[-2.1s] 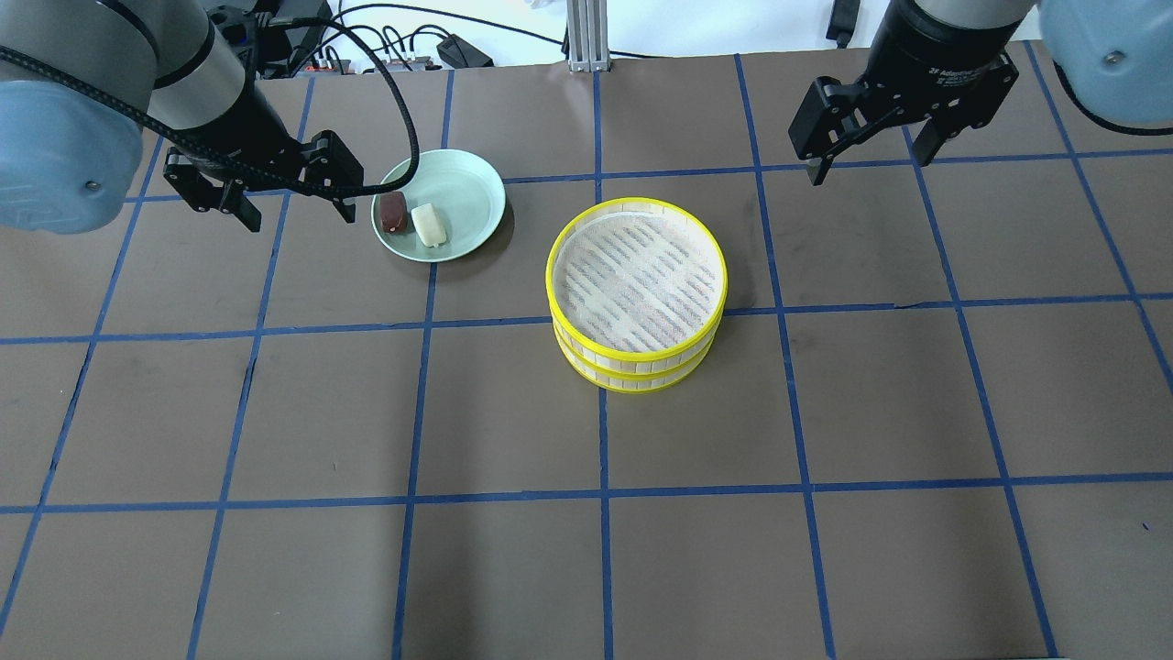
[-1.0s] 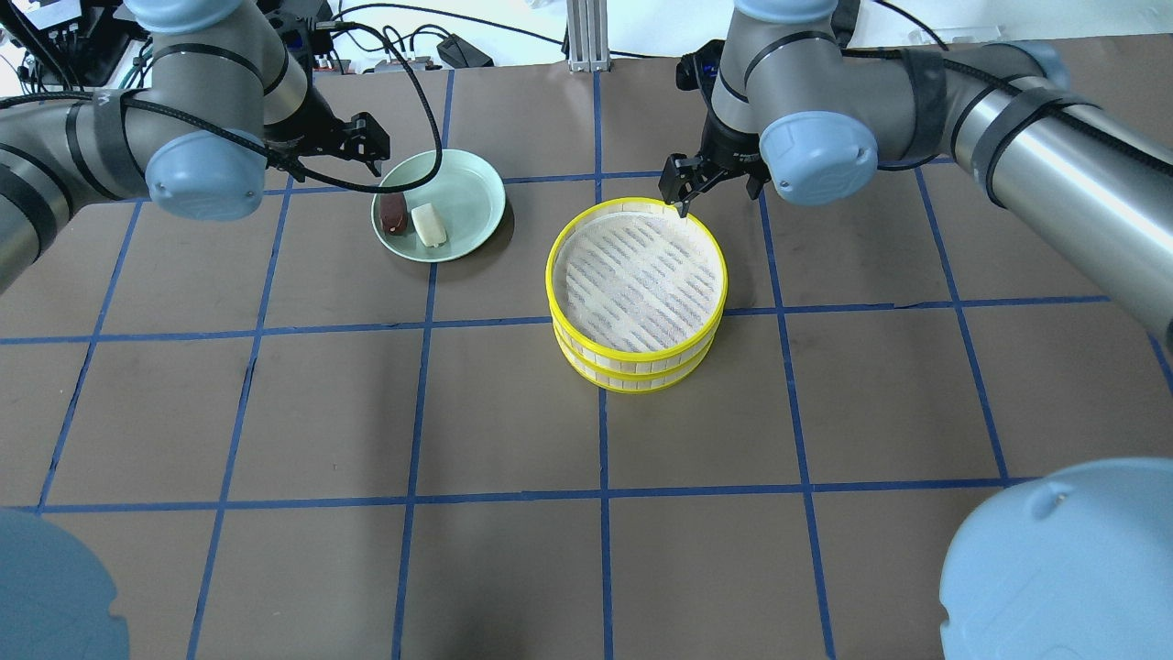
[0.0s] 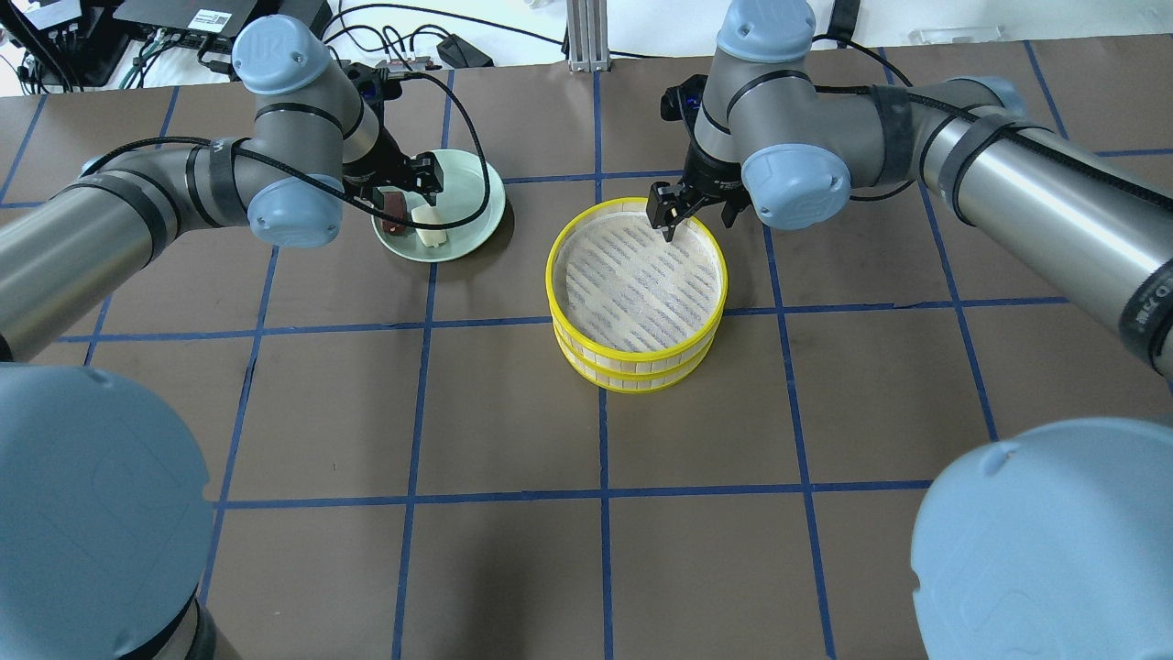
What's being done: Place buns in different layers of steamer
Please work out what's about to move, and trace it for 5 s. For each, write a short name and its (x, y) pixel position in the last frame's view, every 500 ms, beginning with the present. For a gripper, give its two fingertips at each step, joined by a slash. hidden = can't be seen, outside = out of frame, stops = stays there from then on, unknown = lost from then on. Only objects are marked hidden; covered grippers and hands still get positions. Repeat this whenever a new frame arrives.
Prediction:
yellow-rimmed steamer tier: (636, 286) (637, 285) (637, 283) (663, 269) (703, 249) (743, 229) (839, 214) (872, 214) (905, 214) stops
yellow-rimmed steamer tier: (634, 310) (634, 310) (634, 307) (629, 301) (622, 293) (615, 286) stops
white bun: (429, 226) (429, 226) (429, 226) (429, 226) (429, 226) (429, 226) (448, 225) (501, 222) (555, 220) (592, 254) (622, 280)
robot's left gripper: (386, 205)/(434, 200) (392, 215)/(438, 205) (402, 222)/(447, 208) (405, 230)/(450, 215) (405, 235)/(452, 218) (410, 235)/(449, 220) (425, 225)/(434, 222) (442, 196)/(450, 192) (547, 214)/(552, 211) (605, 258)/(610, 255) (606, 282)/(622, 276)
robot's right gripper: (669, 234)/(725, 222) (678, 235)/(715, 227) (691, 236)/(709, 232) (700, 240)/(706, 239) (712, 239)/(718, 238) (808, 205)/(816, 204) (960, 183)/(968, 181) (996, 184)/(1004, 182) stops

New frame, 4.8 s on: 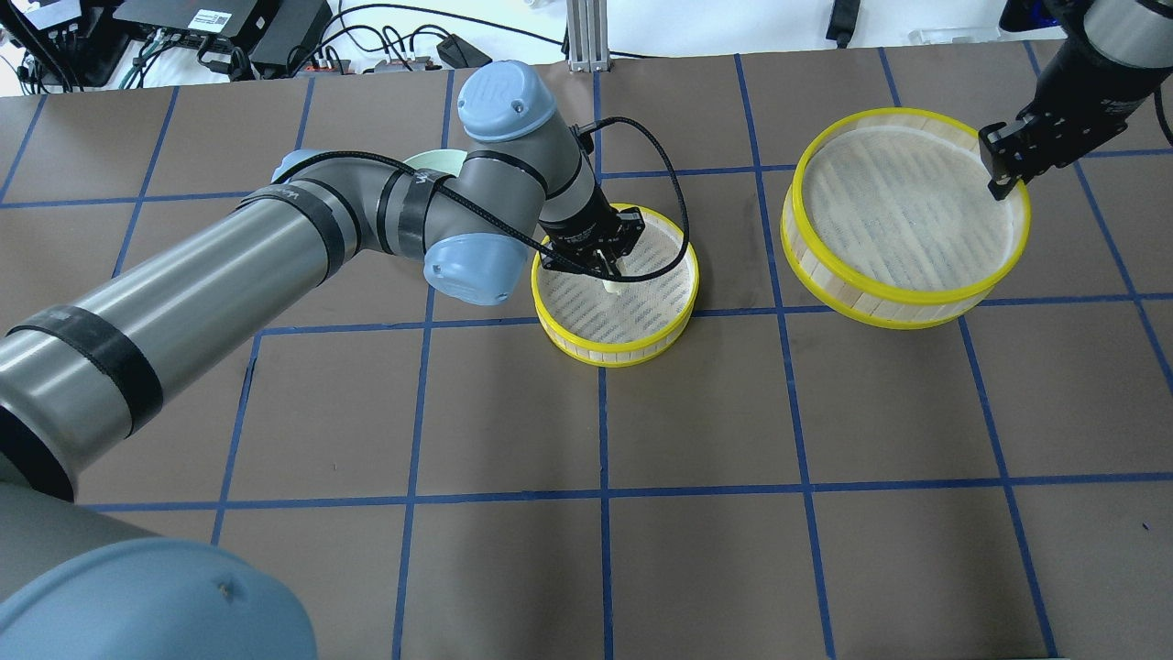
yellow-rimmed steamer tier: (905, 218) (904, 217) (895, 213) (808, 203) (693, 204) (626, 221) (613, 238) (614, 247) (614, 252) stops
white bun: (612, 273) (631, 286) (634, 284) (634, 284) hidden hidden hidden hidden hidden hidden hidden
robot's left gripper: (612, 273)/(617, 271) (590, 284)/(635, 265) (543, 250)/(609, 227) (428, 207)/(494, 194) (358, 198)/(422, 196) (362, 215)/(414, 213) (370, 208)/(421, 206) (376, 208)/(420, 207) (391, 208)/(403, 208) (381, 200)/(388, 200) (373, 196)/(379, 196)
robot's right gripper: (994, 193)/(1002, 192) (995, 193)/(1003, 191) (988, 189)/(995, 188) (910, 187)/(919, 186) (775, 201)/(782, 201) (705, 224)/(712, 224) (696, 241)/(703, 241) (698, 244)/(704, 245) (696, 251)/(703, 252) stops

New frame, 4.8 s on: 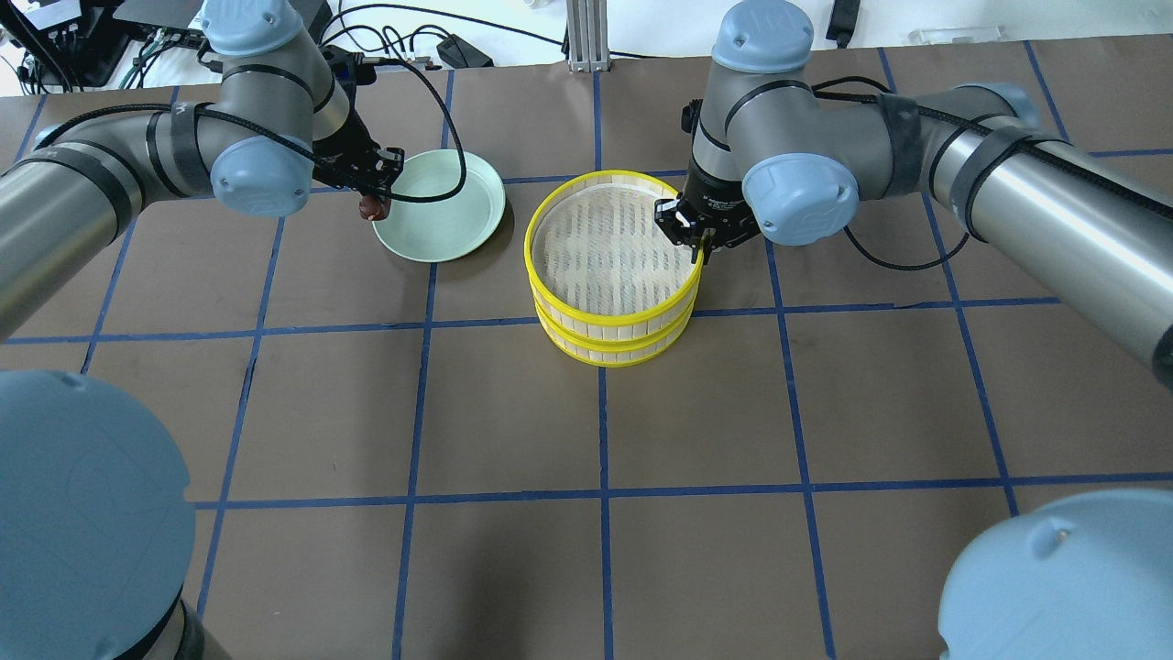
brown bun: (374, 202) (370, 200) (370, 200) (400, 196) (493, 202) (557, 223) (585, 249) (605, 268) stops
robot's left gripper: (375, 197)/(382, 197) (372, 196)/(378, 195) (372, 196)/(378, 196) (391, 190)/(398, 190) (486, 190)/(492, 189) (584, 225)/(591, 223) (598, 253)/(611, 249) (573, 259)/(641, 242) (531, 230)/(602, 212) (393, 210)/(466, 199) (270, 216)/(354, 206)
robot's right gripper: (696, 257)/(702, 258) (694, 258)/(702, 259) (683, 256)/(718, 258) (685, 215)/(757, 221) (794, 176)/(881, 176) (836, 153)/(933, 151) (830, 157)/(927, 155) stops

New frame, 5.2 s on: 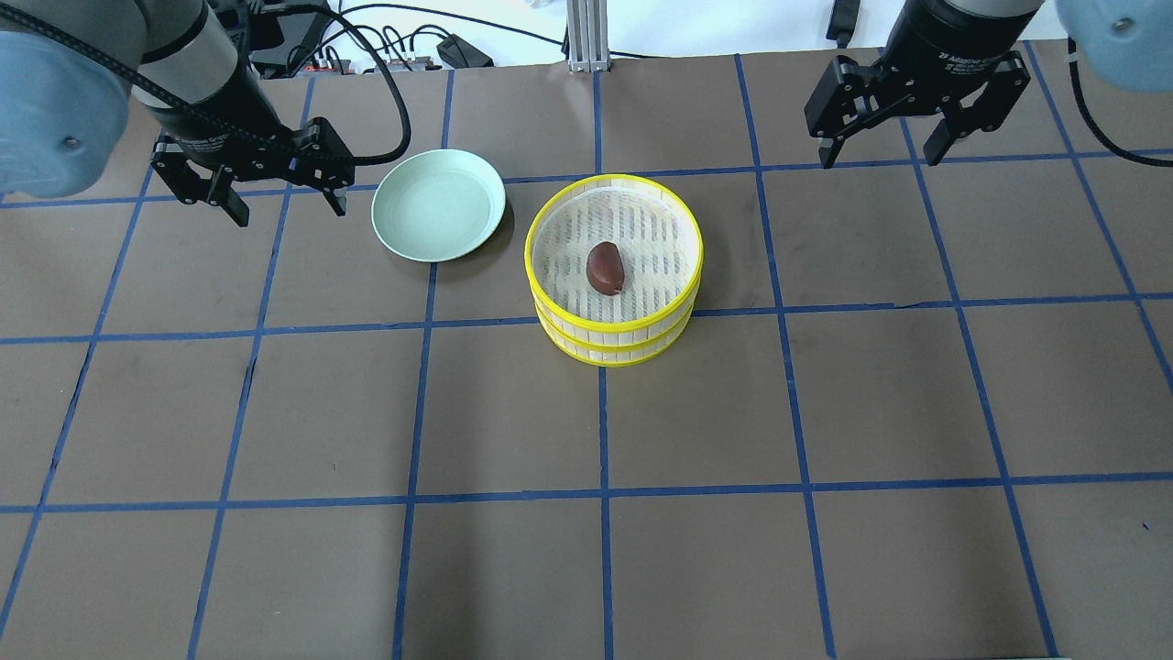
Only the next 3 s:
robot's left gripper: (253, 221)/(341, 211) (222, 237)/(319, 225) stops

